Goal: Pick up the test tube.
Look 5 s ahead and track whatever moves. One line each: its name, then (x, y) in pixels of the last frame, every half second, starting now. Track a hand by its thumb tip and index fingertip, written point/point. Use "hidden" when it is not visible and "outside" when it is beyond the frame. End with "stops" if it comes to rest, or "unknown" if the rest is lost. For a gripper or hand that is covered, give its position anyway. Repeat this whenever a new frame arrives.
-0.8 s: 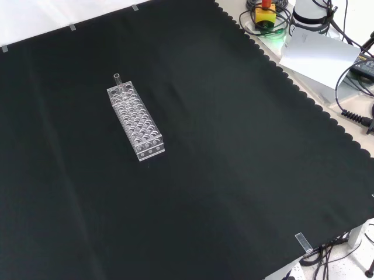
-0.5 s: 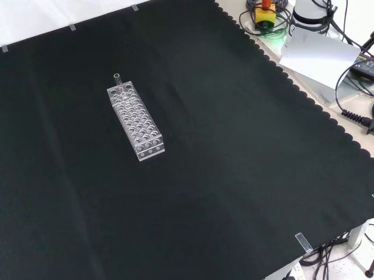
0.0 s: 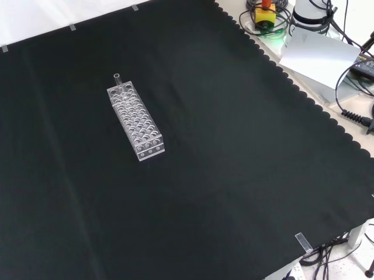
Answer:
white robot hand: outside outside outside (155, 28)/(107, 18) (148, 43)/(103, 36) (143, 68)/(103, 65) (139, 78)/(102, 76) (137, 82)/(106, 79) (135, 86)/(110, 83) (129, 87)/(113, 84) (123, 87)/(115, 80)

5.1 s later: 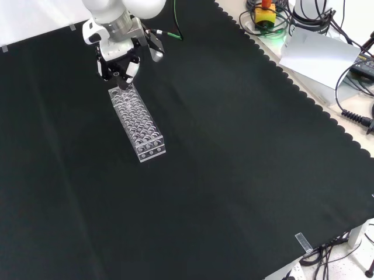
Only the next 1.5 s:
clear test tube: (122, 89) (119, 85) (111, 72) (106, 61)
white robot hand: (122, 87)/(115, 79) (120, 84)/(113, 76) (114, 70)/(108, 63) (109, 60)/(103, 52)

